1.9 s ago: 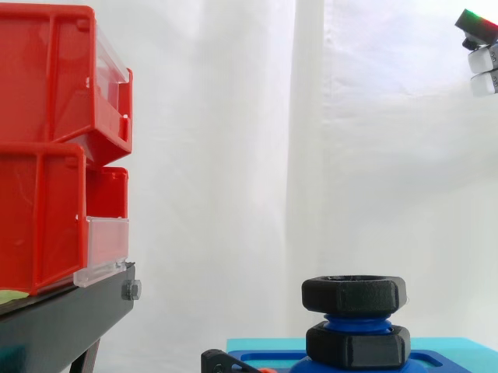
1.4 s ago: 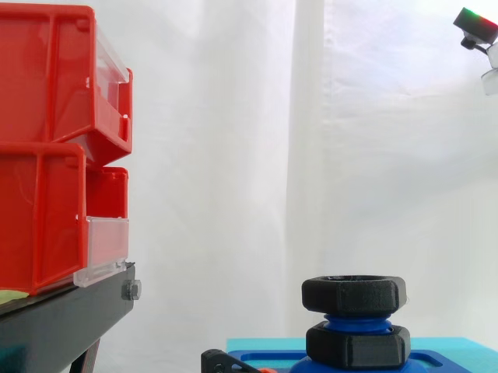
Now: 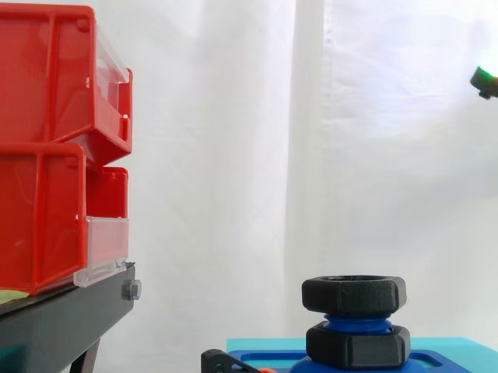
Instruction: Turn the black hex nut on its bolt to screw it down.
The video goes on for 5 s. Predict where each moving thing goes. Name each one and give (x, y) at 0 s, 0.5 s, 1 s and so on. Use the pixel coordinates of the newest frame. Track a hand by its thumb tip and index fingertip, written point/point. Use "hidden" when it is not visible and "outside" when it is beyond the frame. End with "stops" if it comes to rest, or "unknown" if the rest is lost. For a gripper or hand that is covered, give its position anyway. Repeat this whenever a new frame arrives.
five-fingered robot hand: (496, 54)/(481, 78) (496, 35)/(416, 97) (496, 23)/(377, 90) (461, 39)/(321, 127) (444, 52)/(299, 154) (428, 65)/(278, 181) (407, 96)/(256, 213) (386, 137)/(247, 244) (414, 173)/(263, 265) (432, 220)/(273, 293) (406, 235)/(259, 298)

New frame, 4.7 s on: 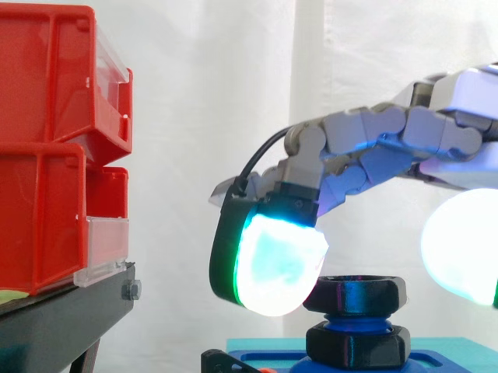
five-fingered robot hand: (427, 242)/(272, 308) (391, 229)/(251, 292) (384, 225)/(258, 285) (391, 260)/(265, 315) (386, 258)/(283, 312) (385, 255)/(300, 311) (381, 247)/(300, 300) (380, 246)/(298, 291) (379, 245)/(296, 283) (391, 224)/(301, 283) (399, 199)/(301, 274)

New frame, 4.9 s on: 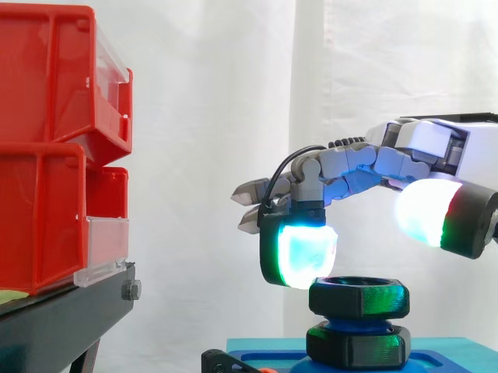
five-fingered robot hand: (400, 208)/(305, 283) (394, 162)/(283, 236) (407, 148)/(272, 242) (391, 196)/(272, 285) (377, 219)/(274, 302) (371, 228)/(273, 307) (368, 239)/(269, 316) (366, 250)/(265, 325) (380, 253)/(270, 330) (391, 252)/(275, 329) (391, 250)/(279, 321)

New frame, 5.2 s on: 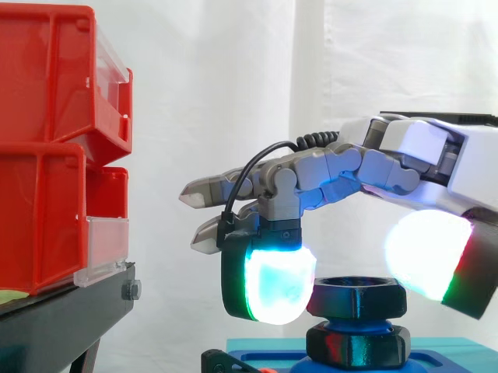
five-fingered robot hand: (391, 249)/(280, 317) (401, 238)/(280, 310) (400, 235)/(289, 304) (406, 215)/(299, 283) (420, 176)/(299, 254) (421, 180)/(283, 268) (423, 204)/(290, 288) (424, 228)/(296, 307) (420, 240)/(295, 311) (413, 234)/(289, 295) (412, 227)/(295, 284)

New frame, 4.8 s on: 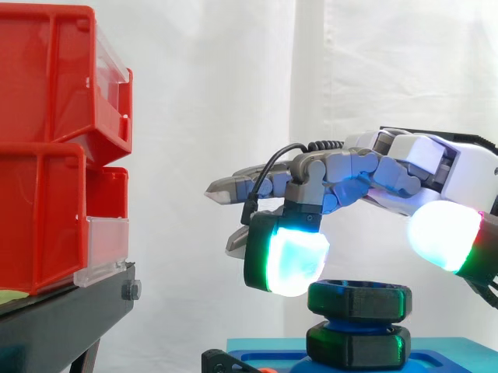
five-fingered robot hand: (413, 232)/(293, 290) (410, 204)/(292, 263) (404, 130)/(263, 202) (402, 121)/(240, 216) (399, 161)/(253, 265) (402, 176)/(267, 276) (403, 183)/(271, 284) (404, 203)/(270, 298) (405, 226)/(267, 313) (406, 246)/(267, 323) (403, 250)/(276, 313)

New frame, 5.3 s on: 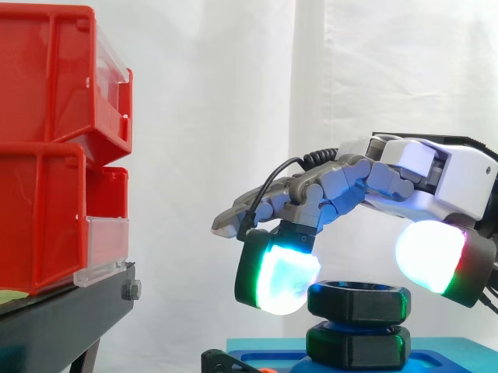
five-fingered robot hand: (402, 253)/(282, 308) (389, 216)/(280, 268) (412, 204)/(286, 286) (442, 204)/(294, 315) (454, 224)/(300, 326) (448, 221)/(299, 310) (448, 222)/(306, 301) (441, 223)/(307, 294) (433, 223)/(305, 286) (432, 208)/(310, 266) (437, 183)/(319, 242)

